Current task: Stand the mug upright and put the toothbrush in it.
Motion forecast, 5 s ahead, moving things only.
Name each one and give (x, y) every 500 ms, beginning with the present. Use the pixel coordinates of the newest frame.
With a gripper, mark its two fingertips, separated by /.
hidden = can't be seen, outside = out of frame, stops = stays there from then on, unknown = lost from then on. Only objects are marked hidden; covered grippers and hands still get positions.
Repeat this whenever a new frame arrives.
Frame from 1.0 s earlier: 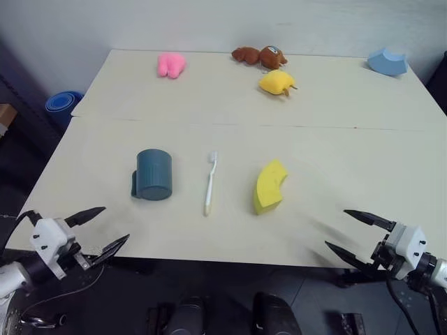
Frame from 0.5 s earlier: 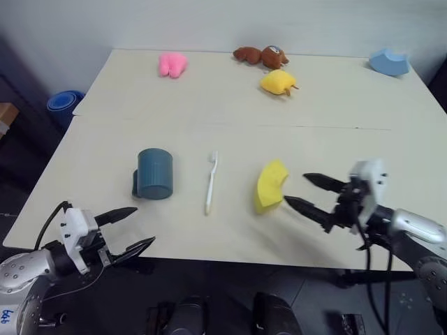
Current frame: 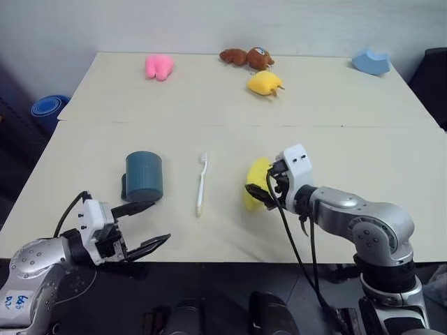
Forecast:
teal mug: (142, 177) (141, 178) (140, 179) (140, 179) (140, 179) (140, 179) (140, 179) (147, 176) (173, 169) (240, 154) (270, 185)
yellow curved foam block: (260, 184) (248, 184) (269, 179) (329, 166) (390, 154) (389, 156) (387, 157) (395, 162) stops
left gripper: (155, 202)/(171, 234) (160, 202)/(175, 234) (159, 200)/(175, 230) (152, 193)/(170, 222) (145, 187)/(165, 214) (121, 186)/(135, 201) (119, 188)/(119, 191) (136, 182)/(135, 187) (162, 166)/(162, 171) (225, 127)/(225, 131) (264, 156)/(266, 160)
right gripper: (269, 170)/(245, 186) (259, 180)/(240, 193) (286, 176)/(268, 188) (363, 154)/(338, 169) (439, 132)/(408, 151) (359, 166)/(342, 201) (300, 195)/(290, 235) (302, 195)/(290, 234) (311, 192)/(295, 231) (328, 189)/(307, 226) (338, 186)/(313, 222)

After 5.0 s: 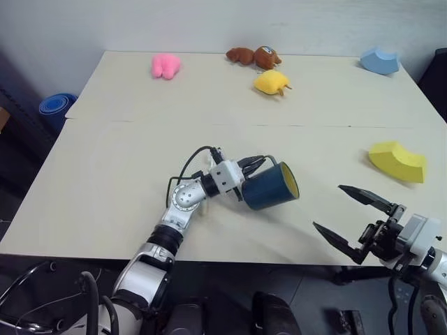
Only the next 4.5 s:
teal mug: (270, 185) (267, 203) (272, 193) (257, 196) (270, 202) stops
white toothbrush: hidden (205, 184) (206, 184) (202, 185) (208, 184) (205, 184) (207, 186) (226, 166) (285, 138) (295, 182)
left gripper: (264, 156)/(266, 160) (246, 158)/(254, 187) (225, 163)/(237, 193) (104, 179)/(127, 199) (124, 181)/(148, 194) (196, 183)/(214, 195) (209, 184)/(212, 187) (225, 169)/(228, 172) (281, 143)/(286, 151) (291, 163)/(298, 182)
right gripper: (338, 186)/(313, 222) (339, 184)/(313, 221) (338, 181)/(312, 218) (328, 188)/(310, 229) (332, 188)/(315, 227) (332, 192)/(314, 230) (333, 198)/(314, 234) (337, 199)/(317, 235) (348, 204)/(325, 239) (354, 203)/(329, 237)

